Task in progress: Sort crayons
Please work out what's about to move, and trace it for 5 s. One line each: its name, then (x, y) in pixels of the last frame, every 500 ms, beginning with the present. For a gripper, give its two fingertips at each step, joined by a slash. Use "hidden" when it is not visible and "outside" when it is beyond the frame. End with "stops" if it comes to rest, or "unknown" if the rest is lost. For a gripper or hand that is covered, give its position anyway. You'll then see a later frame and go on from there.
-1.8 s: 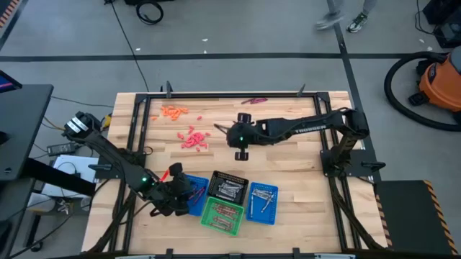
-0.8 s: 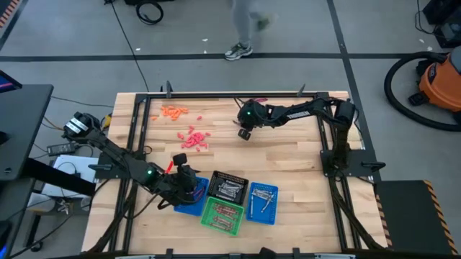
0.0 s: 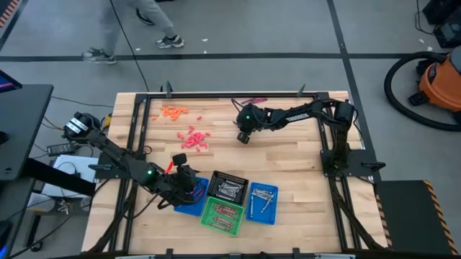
purple crayon: (241, 126) (240, 128) (239, 130) (238, 132) hidden (238, 101) stops
robot's left gripper: (200, 171)/(201, 179) (200, 171)/(201, 179) (200, 171)/(201, 179) (203, 164)/(205, 171) (205, 171)/(206, 178) (206, 167)/(208, 174) (208, 157)/(210, 164) (208, 151)/(210, 158) stops
robot's right gripper: (239, 127)/(240, 124) (245, 131)/(245, 130) (244, 130)/(244, 130) (240, 133)/(240, 133) (237, 134)/(237, 133) (254, 121)/(254, 119) (264, 112)/(265, 108) (261, 103)/(263, 99) (263, 105)/(264, 100) (261, 116)/(261, 111) (259, 118)/(259, 112)

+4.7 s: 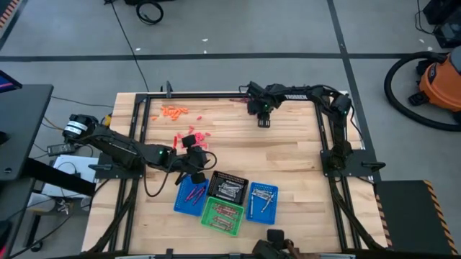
purple crayon: hidden hidden hidden (255, 111) (255, 112) (255, 113) (254, 113) (249, 116) (236, 127) (224, 143) (219, 152)
robot's right gripper: (260, 117)/(260, 112) (258, 118)/(258, 112) (257, 114)/(258, 109) (255, 113)/(257, 108) (258, 116)/(260, 111) (260, 115)/(260, 114) (258, 113)/(258, 112) (253, 117)/(253, 117) (241, 126)/(241, 126) (228, 143)/(228, 143) (224, 152)/(224, 151)

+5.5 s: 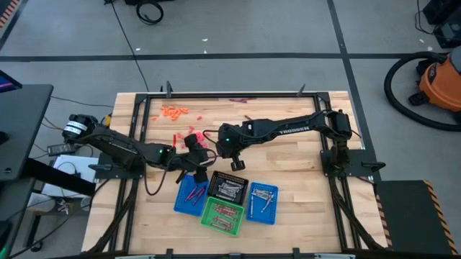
purple crayon: (218, 155) (217, 155) (217, 155) (213, 161) (204, 175) (194, 189) (193, 188) (192, 188) (193, 190) stops
robot's left gripper: (210, 150)/(213, 160) (212, 153)/(214, 159) (212, 155)/(212, 157) (210, 157)/(210, 158) (202, 171)/(202, 173) (190, 187)/(190, 189) (187, 186)/(188, 187) (189, 186)/(190, 187) (188, 184)/(191, 188) (191, 179)/(195, 184) (199, 159)/(202, 165)
robot's right gripper: (222, 155)/(222, 155) (220, 155)/(220, 155) (220, 154)/(220, 153) (222, 153)/(222, 149) (228, 147)/(227, 143) (229, 142)/(229, 138) stops

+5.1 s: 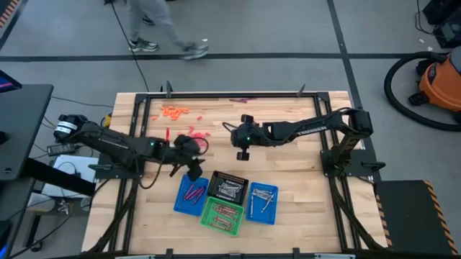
purple crayon: (251, 119) (251, 119) (251, 119) (251, 119) (251, 119) (251, 119) (247, 122) (239, 129) (234, 136) (229, 141) (228, 143)
robot's left gripper: (201, 155)/(204, 161) (202, 141)/(206, 147) (204, 140)/(207, 146) (204, 140)/(207, 146) (203, 141)/(206, 147) (203, 141)/(206, 147) (204, 143)/(206, 150) (212, 147)/(214, 154) (216, 141)/(219, 148) (219, 141)/(221, 148) (221, 140)/(223, 147)
robot's right gripper: (232, 138)/(232, 135) (244, 119)/(245, 116) (249, 119)/(252, 114) (252, 122)/(255, 117) (253, 121)/(254, 121) (253, 121)/(253, 121) (249, 122)/(249, 122) (239, 129)/(239, 129) (235, 137)/(235, 137) (232, 141)/(232, 141) (228, 143)/(228, 143)

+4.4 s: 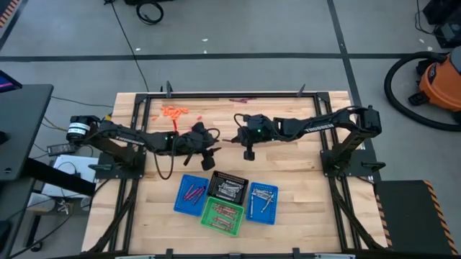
purple crayon: (230, 141) (228, 142) (226, 144) (225, 145) (223, 149) (207, 164) (193, 179) (191, 186) (194, 189) stops
robot's left gripper: (219, 141)/(221, 148) (220, 140)/(223, 147) (224, 140)/(226, 147) (225, 141)/(226, 146) (224, 144)/(225, 145) (208, 160)/(209, 162) (192, 179)/(192, 181) (194, 186)/(195, 187) (194, 185)/(195, 187) (195, 181)/(197, 188) (204, 167)/(206, 174)
robot's right gripper: (232, 140)/(232, 140) (229, 143)/(229, 143) (227, 143)/(227, 143) (228, 144)/(228, 143) (228, 144)/(228, 143) (242, 139)/(242, 135) stops

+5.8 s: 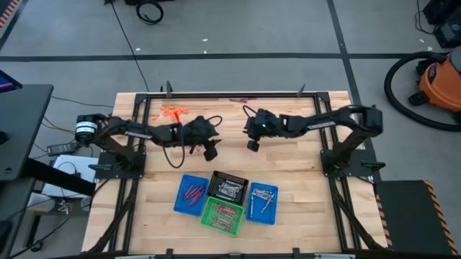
purple crayon: (238, 101) (238, 101) hidden hidden hidden hidden hidden hidden hidden hidden (237, 120)
robot's left gripper: (219, 135)/(221, 140) (218, 132)/(220, 138) (219, 139)/(221, 145) (220, 144)/(221, 150) (220, 144)/(222, 150) (221, 143)/(222, 149) (221, 142)/(223, 148) (220, 142)/(222, 148) (219, 142)/(221, 148) (214, 143)/(216, 149) (216, 144)/(217, 150)
robot's right gripper: (244, 131)/(245, 128) (236, 115)/(238, 113) (236, 103)/(238, 101) (238, 100)/(240, 98) (240, 102)/(242, 100) (241, 104)/(242, 102) (241, 108)/(243, 106) (244, 109)/(244, 109) (243, 109)/(243, 109) (239, 113)/(239, 113) (237, 120)/(238, 118)

